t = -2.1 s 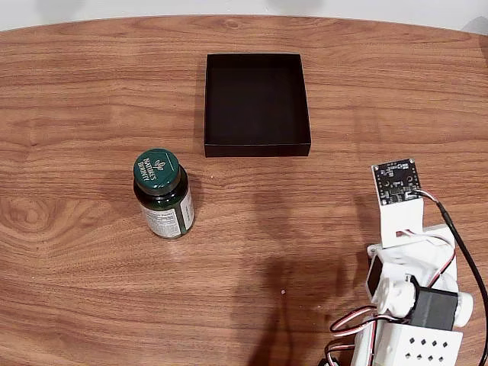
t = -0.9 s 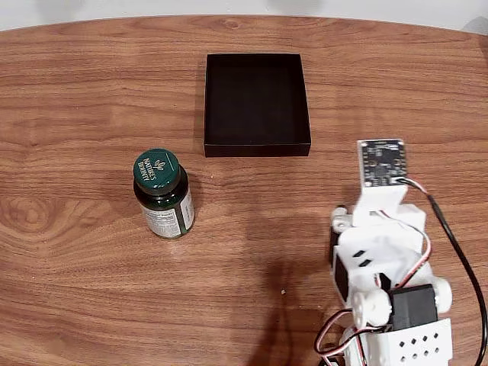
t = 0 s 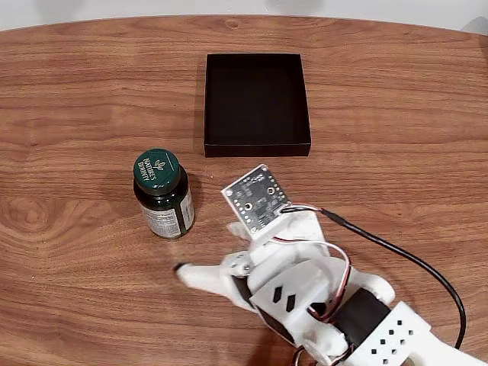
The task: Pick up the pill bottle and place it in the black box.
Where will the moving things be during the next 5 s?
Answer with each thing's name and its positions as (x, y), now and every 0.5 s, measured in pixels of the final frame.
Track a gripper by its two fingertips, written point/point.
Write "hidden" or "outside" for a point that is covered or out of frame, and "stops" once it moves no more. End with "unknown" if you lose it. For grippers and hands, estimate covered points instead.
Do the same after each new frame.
green pill bottle: (164, 195) (164, 195) (164, 195) (164, 195) (164, 195) (160, 195) (143, 193) (178, 144) (252, 81) (275, 71) (263, 84)
gripper: (245, 62)/(175, 101) (300, 89)/(170, 153) (273, 68)/(169, 110) (252, 56)/(153, 99) (218, 61)/(131, 109) (190, 67)/(119, 108) (193, 81)/(138, 113) (267, 45)/(203, 66) (394, 58)/(327, 46) (399, 97)/(340, 77) (377, 99)/(318, 96)

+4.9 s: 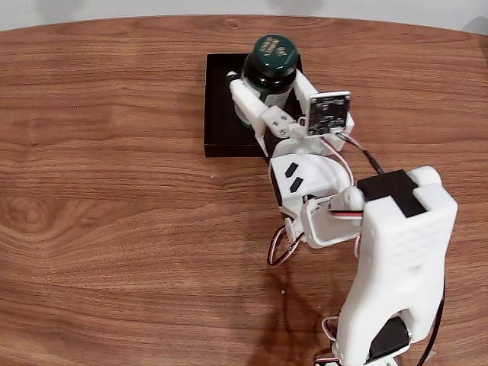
green pill bottle: (267, 81) (247, 97) (235, 106) (239, 101) (253, 88) stops
gripper: (383, 99)/(323, 92) (351, 101)/(295, 109) (334, 105)/(283, 113) (336, 105)/(286, 112) (348, 94)/(299, 96) (344, 89)/(296, 91) (342, 86)/(257, 92) (340, 80)/(248, 90) (350, 60)/(253, 72) (411, 29)/(305, 30) outside

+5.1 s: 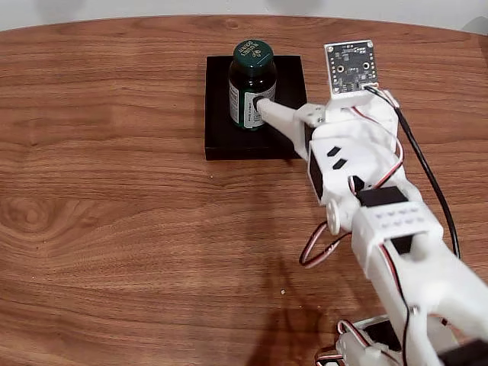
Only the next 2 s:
gripper: outside outside outside (426, 29)/(426, 29) (446, 36)/(446, 36)

